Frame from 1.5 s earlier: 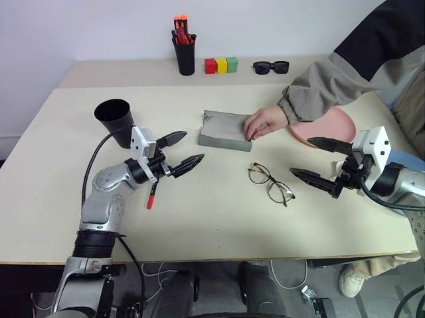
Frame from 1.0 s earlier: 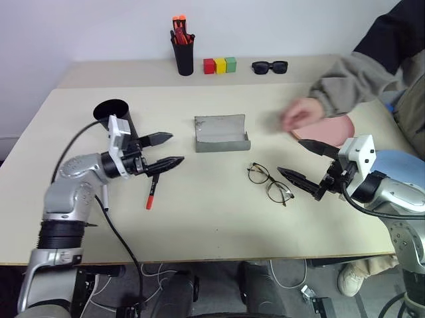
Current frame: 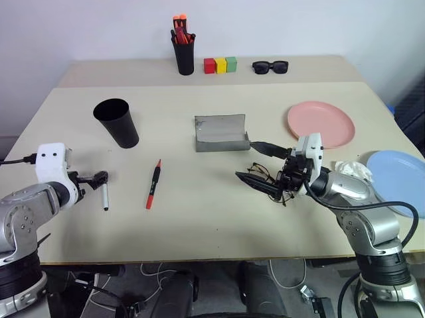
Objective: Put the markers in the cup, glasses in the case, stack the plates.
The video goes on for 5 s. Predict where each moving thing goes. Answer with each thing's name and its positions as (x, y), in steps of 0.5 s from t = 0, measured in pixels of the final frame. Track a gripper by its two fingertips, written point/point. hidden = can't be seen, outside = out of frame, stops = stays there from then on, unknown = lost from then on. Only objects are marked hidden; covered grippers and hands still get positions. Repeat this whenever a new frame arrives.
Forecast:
white marker: (104, 189) (106, 191) (108, 192) (119, 181) (123, 97) (103, 70) (99, 83) (107, 98) (122, 121) (122, 121) hidden
red and black marker: (153, 185) (153, 185) (153, 185) (153, 185) (153, 185) (153, 185) (153, 185) (153, 185) (153, 185) (153, 185) (157, 167)
left gripper: (88, 176)/(107, 174) (97, 176)/(111, 175) (106, 175)/(116, 176) (123, 161)/(128, 162) (121, 72)/(127, 73) (95, 44)/(102, 45) (91, 60)/(99, 61) (94, 66)/(105, 68) (92, 66)/(123, 71) (139, 133)/(168, 136) (150, 143)/(172, 146)

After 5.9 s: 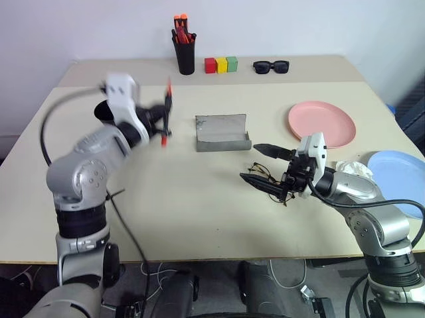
red and black marker: (167, 113) (123, 73) (118, 101) (122, 118) (123, 122) stops
grey glasses case: (221, 134) (221, 134) (221, 134) (221, 134) (220, 134) (214, 135) (207, 157) (213, 154) stops
left gripper: (165, 105)/(171, 107) (121, 62)/(128, 64) (98, 69)/(117, 74) (175, 102)/(192, 119) (223, 135)/(234, 154) (218, 148)/(221, 152) (204, 168)/(207, 174) (214, 160)/(217, 177) (196, 131)/(201, 155) (168, 136)/(175, 160) (169, 140)/(175, 164)
right gripper: (253, 146)/(240, 174) (253, 144)/(239, 172) (254, 146)/(240, 174) (253, 143)/(239, 171) (253, 141)/(238, 168) (258, 141)/(241, 168) (258, 139)/(241, 166) (260, 138)/(243, 164) (278, 156)/(260, 175) (277, 169)/(264, 182) (274, 173)/(269, 177)

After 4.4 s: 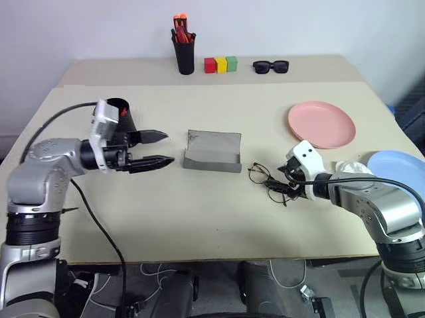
grey glasses case: (212, 152) (212, 152) (212, 152) (212, 152) (212, 152) (212, 152) (212, 152) (212, 155) (213, 166) (213, 173) (213, 173)
round thin-framed eyeglasses: (271, 184) (272, 182) (250, 151) (218, 141) (207, 154) (210, 159) (211, 158) (211, 162) hidden hidden hidden
left gripper: (168, 135)/(175, 159) (168, 139)/(175, 163) (162, 139)/(168, 162) (150, 144)/(157, 166) (144, 143)/(152, 166) (153, 126)/(164, 147) (191, 93)/(195, 95) (203, 127)/(206, 130) (210, 139)/(213, 142) (209, 103)/(218, 111) (212, 129)/(216, 152)
right gripper: (278, 168)/(263, 183) (274, 172)/(268, 178) (252, 145)/(250, 148) (220, 135)/(218, 138) (208, 148)/(206, 154) (227, 127)/(217, 141) (252, 131)/(238, 152) (250, 142)/(236, 166) (253, 140)/(238, 163) (286, 131)/(264, 149) (377, 161)/(351, 171)

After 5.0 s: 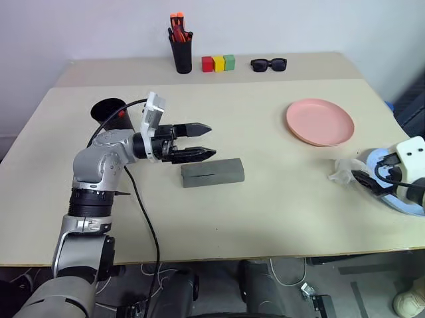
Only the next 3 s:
blue plate: (403, 183) (403, 183) (420, 164) (331, 117) (325, 119) stops
crumpled white tissue: (351, 172) (351, 172) (351, 172) (351, 172) (349, 172) (345, 137) (324, 122)
left gripper: (212, 129)/(216, 152) (209, 131)/(214, 156) (205, 127)/(211, 152) (203, 124)/(212, 147) (204, 124)/(213, 148) (203, 123)/(212, 145) (196, 123)/(207, 146)
right gripper: (377, 161)/(351, 171) (386, 178)/(366, 192) (392, 162)/(389, 165) (316, 124)/(313, 126) (345, 145)/(330, 158) (345, 127)/(336, 135) (335, 98)/(324, 104)

